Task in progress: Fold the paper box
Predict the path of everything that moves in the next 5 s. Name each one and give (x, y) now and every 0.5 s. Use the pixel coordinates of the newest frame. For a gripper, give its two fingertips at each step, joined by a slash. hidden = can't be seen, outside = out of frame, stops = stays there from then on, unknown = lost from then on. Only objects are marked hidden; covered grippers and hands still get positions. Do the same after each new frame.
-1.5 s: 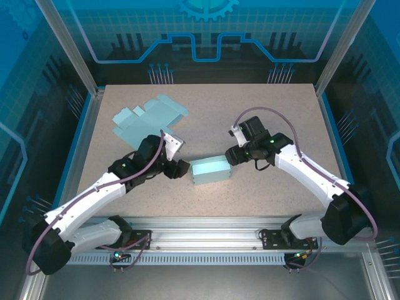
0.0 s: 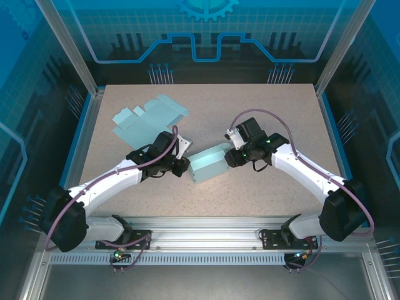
folded light blue paper box: (209, 164) (211, 162) (214, 158) (218, 157) (217, 158) (215, 159) (214, 158) stops
robot's left gripper: (186, 163)/(188, 164) (188, 161)/(189, 162) (193, 156)/(194, 157) (196, 152)/(197, 154) (197, 151)/(198, 154) (196, 148)/(199, 152) (192, 150)/(196, 153) (193, 150)/(197, 153) (194, 150)/(194, 150) stops
robot's right gripper: (229, 159)/(237, 155) (227, 154)/(237, 147) (231, 151)/(243, 143) (231, 149)/(241, 141) (233, 148)/(238, 144) (233, 148)/(236, 146) (234, 149)/(235, 148) (233, 150)/(234, 150) (233, 151)/(234, 151) (231, 151)/(233, 150) (230, 151)/(232, 151)

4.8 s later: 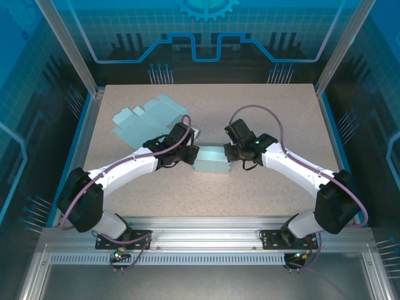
folded light blue paper box: (212, 159) (212, 159) (212, 159) (213, 158) (213, 158) (213, 159) (214, 164) (214, 170) (217, 166) stops
robot's left gripper: (193, 151)/(194, 152) (194, 152)/(194, 152) (194, 152)/(194, 152) (194, 151)/(195, 151) (195, 152)/(195, 152) (195, 153)/(196, 153) (195, 155)/(196, 155) (194, 161)/(195, 161) (200, 154)/(200, 154) (203, 153)/(204, 153) (204, 160)/(208, 163)
robot's right gripper: (230, 151)/(232, 151) (229, 151)/(232, 150) (230, 149)/(231, 149) (231, 149)/(231, 149) (231, 149)/(231, 149) (231, 149)/(232, 149) (231, 151)/(232, 151) (231, 157)/(231, 157) (235, 152)/(236, 152) (240, 151)/(240, 151) (242, 155)/(242, 155)

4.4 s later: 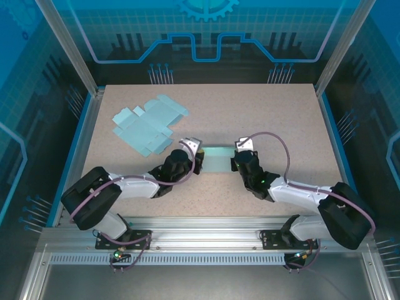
robot's left gripper: (202, 151)/(203, 151) (204, 159)/(206, 161) (197, 154)/(212, 163) (186, 147)/(207, 148) (190, 156)/(206, 154) (195, 160)/(208, 157) (197, 159)/(206, 156) (197, 158)/(206, 156) (198, 158)/(203, 156) (189, 159)/(196, 157) (195, 149)/(210, 165)
robot's right gripper: (239, 150)/(239, 150) (242, 155)/(242, 155) (239, 157)/(239, 156) (238, 156)/(238, 156) (237, 156)/(237, 156) (235, 157)/(239, 157) (228, 164)/(239, 160) (235, 151)/(248, 151) (233, 158)/(238, 159) stops

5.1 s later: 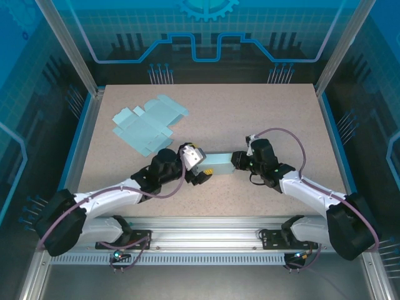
folded light blue paper box: (216, 164) (216, 164) (221, 156) (233, 140) (246, 128) (249, 129) stops
robot's left gripper: (199, 149)/(211, 169) (207, 147)/(212, 166) (208, 156)/(209, 165) (226, 135)/(227, 144) (239, 122)/(240, 130) (240, 127)/(240, 146) (201, 113)/(218, 127) (169, 147)/(182, 135) (165, 157)/(170, 143) (163, 151)/(165, 141) (156, 142)/(156, 142)
robot's right gripper: (233, 156)/(236, 157) (233, 157)/(237, 157) (235, 160)/(243, 160) (250, 151)/(273, 154) (264, 154)/(288, 160) (266, 155)/(289, 161) (263, 156)/(287, 162) (256, 155)/(279, 160) (256, 154)/(279, 160) (255, 155)/(278, 161) (250, 156)/(272, 161)

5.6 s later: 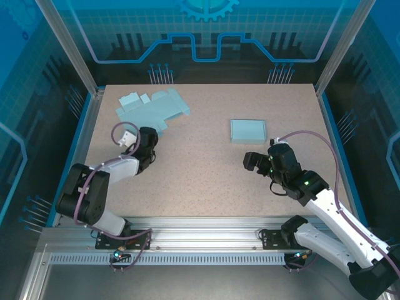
flat light blue box blank: (151, 113) (151, 113) (151, 113) (159, 128) (169, 147) (175, 159) (175, 159) (175, 159) (176, 158) (180, 154) (188, 152)
robot's left gripper: (144, 142)/(147, 137) (143, 105)/(150, 98) (151, 116)/(159, 110) (159, 126)/(169, 123) (168, 153)/(179, 153) (169, 154)/(183, 155) (147, 188)/(157, 176) (148, 193)/(156, 179) (152, 190)/(158, 180) (152, 182)/(154, 180) (158, 164)/(161, 163)
robot's right gripper: (249, 157)/(271, 162) (248, 158)/(270, 162) (248, 158)/(271, 162) (255, 157)/(278, 160) (256, 157)/(279, 159) (236, 155)/(259, 154) (215, 152)/(233, 148) (187, 156)/(197, 151) (190, 164)/(198, 160) (190, 163)/(197, 160) (196, 158)/(211, 152)

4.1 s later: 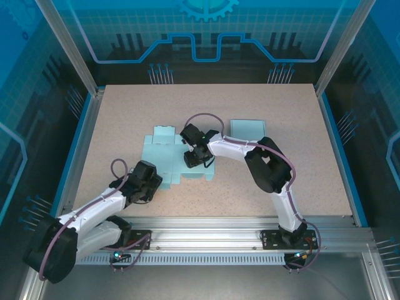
flat light blue box blank: (176, 157) (181, 154) (192, 154) (208, 154) (217, 150) (219, 154) (216, 155) (210, 155) (208, 154) stops
robot's left gripper: (152, 190)/(158, 181) (152, 181)/(154, 178) (161, 161)/(165, 160) (173, 154)/(174, 154) (178, 149)/(178, 150) (180, 153)/(180, 153) (181, 152)/(181, 152) (173, 138)/(183, 151) (171, 103)/(185, 129) (185, 104)/(189, 125) (188, 117)/(189, 125)
robot's right gripper: (190, 163)/(198, 160) (190, 164)/(197, 161) (199, 154)/(216, 148) (226, 155)/(249, 149) (250, 152)/(272, 149) (256, 143)/(273, 140) (255, 141)/(258, 140) (250, 148)/(250, 148) (243, 151)/(243, 151) stops

